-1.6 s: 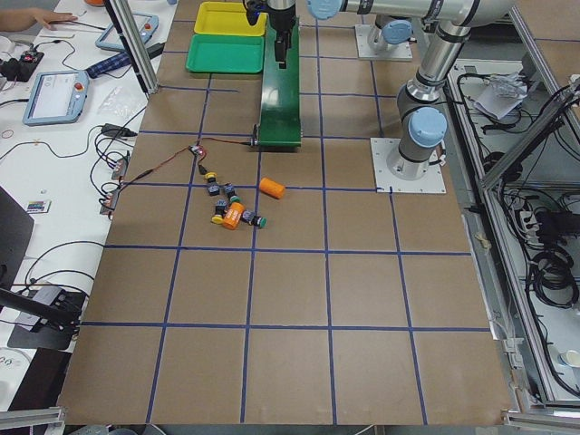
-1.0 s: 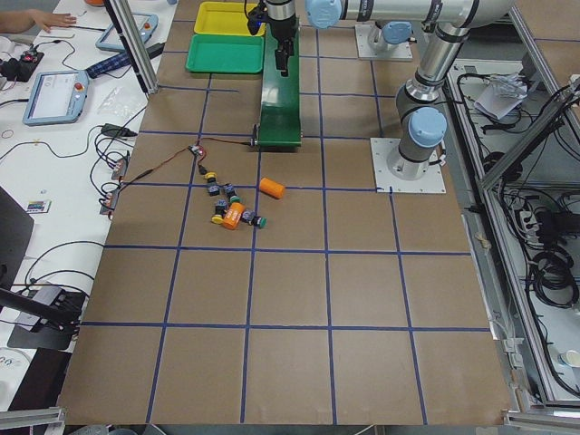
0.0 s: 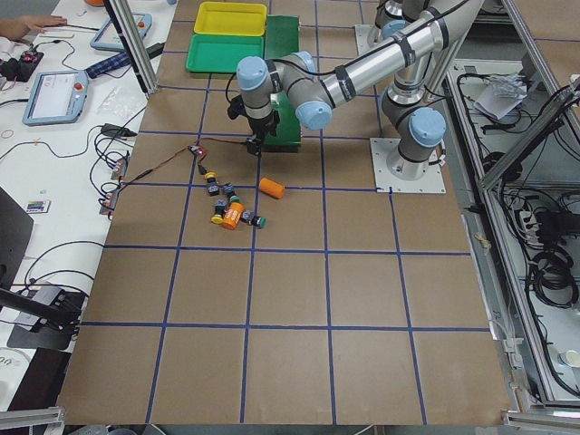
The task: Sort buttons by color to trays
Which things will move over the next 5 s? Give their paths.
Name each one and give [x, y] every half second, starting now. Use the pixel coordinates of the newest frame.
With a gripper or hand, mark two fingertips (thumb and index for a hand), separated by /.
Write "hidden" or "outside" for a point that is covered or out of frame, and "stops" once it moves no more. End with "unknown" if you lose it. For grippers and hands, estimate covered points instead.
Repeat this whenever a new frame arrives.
plain orange cylinder: [272, 188] [272, 188] [272, 188] [272, 188] [272, 188] [278, 163] [283, 139] [284, 127] [284, 116] [285, 112] [283, 109]
human hand: [45, 32]/[66, 24] [45, 32]/[67, 24] [45, 32]/[67, 24] [45, 32]/[67, 24] [45, 32]/[67, 24] [38, 22]/[53, 17] [32, 14]/[42, 11] outside outside outside [22, 14]/[32, 10]
robot's left gripper: [260, 156]/[273, 137] [253, 180]/[269, 162] [257, 196]/[272, 179] [265, 198]/[278, 179] [269, 197]/[278, 181] [271, 182]/[279, 172] [278, 136]/[289, 129] [281, 112]/[293, 109] [280, 116]/[292, 114] [274, 114]/[296, 111] [246, 113]/[270, 110]

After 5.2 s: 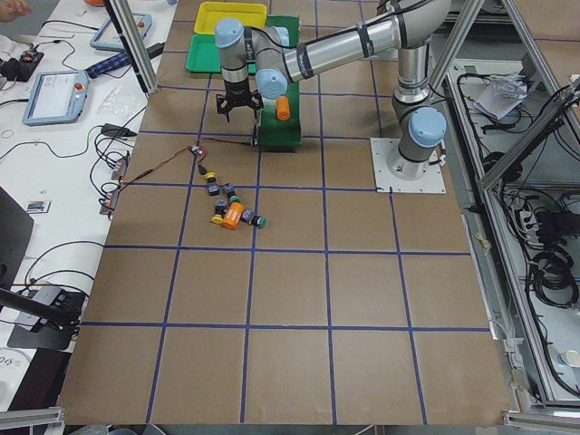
plain orange cylinder: [283, 108] [281, 104] [281, 100] [281, 97] [281, 94] [281, 91] [281, 88] hidden hidden hidden hidden
yellow push button: [212, 184] [212, 184] [212, 184] [212, 184] [212, 184] [212, 184] [212, 184] [232, 160] [253, 136] [272, 116] [279, 114]
human hand: [22, 14]/[32, 10] [41, 18]/[50, 13] [48, 20]/[56, 14] stops
robot's left gripper: [230, 122]/[255, 118] [209, 164]/[234, 158] [205, 186]/[229, 180] [204, 187]/[228, 181] [204, 188]/[226, 182] [202, 189]/[224, 183] [210, 189]/[221, 186] [220, 172]/[231, 169] [242, 136]/[253, 133] [272, 117]/[282, 115] [279, 114]/[290, 113]
robot's right gripper: outside outside outside [279, 2]/outside [285, 8]/outside [291, 15]/[283, 4] [291, 18]/[277, 9] [294, 18]/[276, 13] [292, 24]/[273, 21] [293, 29]/[274, 28] [293, 30]/[274, 29]

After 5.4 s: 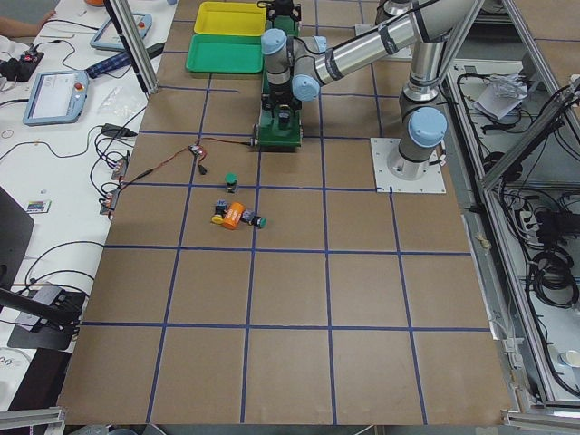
yellow push button: [284, 112] hidden hidden [285, 100] [285, 96] [285, 93] [285, 90] [285, 88] hidden hidden hidden
green push button: [231, 182] [231, 182] [231, 182] [231, 182] [231, 182] [232, 180] [237, 173] [248, 158] [268, 133] [284, 112] [284, 112]
robot's left gripper: [275, 117]/[294, 117] [262, 124]/[286, 122] [231, 143]/[255, 138] [219, 168]/[243, 164] [223, 178]/[247, 175] [224, 185]/[247, 181] [232, 183]/[241, 182] [244, 158]/[253, 156] [274, 129]/[282, 127] [280, 113]/[289, 112] [277, 112]/[286, 112]

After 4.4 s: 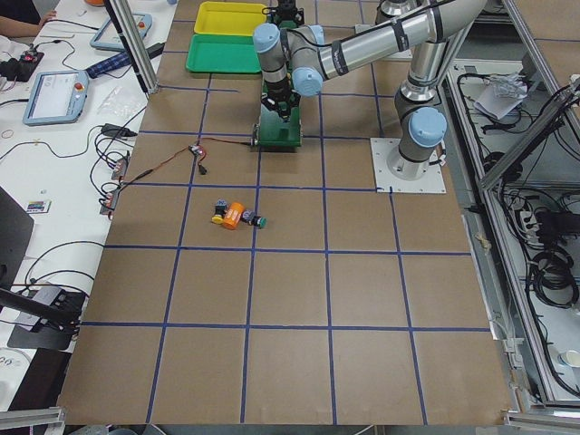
green push button: [285, 112] [284, 112] [283, 111] [283, 111] hidden hidden hidden [286, 95] [286, 92] [286, 89] [286, 85]
robot's left gripper: [281, 116]/[290, 115] [277, 112]/[286, 111] [277, 113]/[286, 112] [274, 113]/[288, 111] [265, 116]/[287, 112] [250, 141]/[273, 133] [226, 172]/[252, 168] [219, 203]/[244, 201] [222, 209]/[246, 208] stops

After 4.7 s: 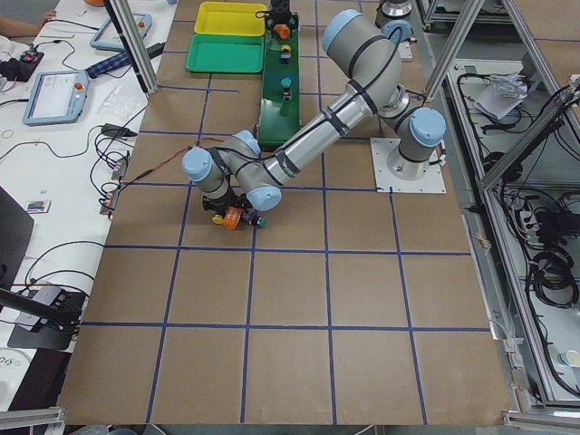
plain orange cylinder: [281, 30] [282, 29] [282, 28] [283, 26] hidden hidden hidden hidden hidden [279, 6] [280, 7]
yellow push button: [285, 53] [285, 51] [285, 48] [285, 45] [285, 43] [285, 40] [283, 36] [273, 25] [262, 15] [254, 7] [255, 12]
green push button: [286, 87] [286, 84] [286, 82] [286, 79] [286, 76] [286, 72] [286, 69] [287, 66] [287, 63] [287, 61] hidden
orange cylinder with white print: [233, 216] [233, 216] [233, 216] [233, 216] [233, 216] [233, 216] [234, 210] [238, 186] [243, 161] [249, 140] [260, 129]
robot's left gripper: [223, 212]/[247, 211] [228, 209]/[252, 207] [227, 210]/[251, 208] [224, 215]/[249, 213] [223, 223]/[248, 221] [223, 223]/[248, 221] [226, 222]/[244, 221] [226, 218]/[240, 217] [226, 180]/[240, 180] [249, 143]/[262, 141] [263, 122]/[276, 120]
robot's right gripper: [290, 39]/[273, 39] [291, 40]/[274, 40] [291, 40]/[274, 40] [291, 40]/[274, 41] [293, 41]/[276, 42] [294, 43]/[277, 44] [291, 44]/[280, 45] [283, 38]/[274, 38] [263, 19]/[255, 18] [258, 12]/[249, 11] [258, 13]/[250, 12]

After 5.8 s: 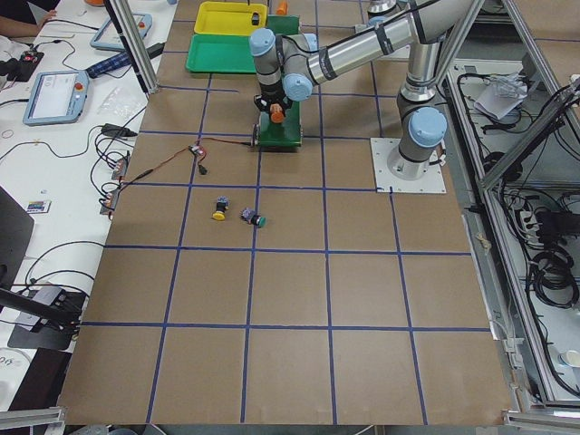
green push button: hidden hidden hidden hidden [287, 42] [287, 39] [287, 36] [285, 32] [276, 25] [254, 36] [235, 45]
orange cylinder with white print: [276, 111] [279, 111] [280, 107] [281, 103] [281, 99] [281, 96] [282, 93] hidden hidden hidden [287, 81]
green push button: [254, 218] [254, 218] [254, 218] [254, 218] [254, 218] [254, 217] [255, 217] [250, 181] [254, 138] [265, 124] [275, 112]
robot's left gripper: [272, 117]/[284, 116] [262, 117]/[285, 112] [245, 152]/[268, 143] [234, 196]/[255, 182] [238, 216]/[256, 198] [242, 224]/[258, 206] [251, 220]/[258, 212] [243, 195]/[251, 188] [249, 140]/[259, 138] [270, 119]/[279, 118] [272, 115]/[282, 116]
robot's right gripper: [267, 8]/[250, 7] [283, 9]/[264, 9] [292, 17]/[273, 18] [295, 26]/[276, 27] [297, 32]/[278, 34] [298, 35]/[279, 36] [298, 38]/[280, 39] [291, 36]/[284, 36] [280, 30]/[273, 29] [253, 25]/[246, 24] [243, 38]/[233, 36]

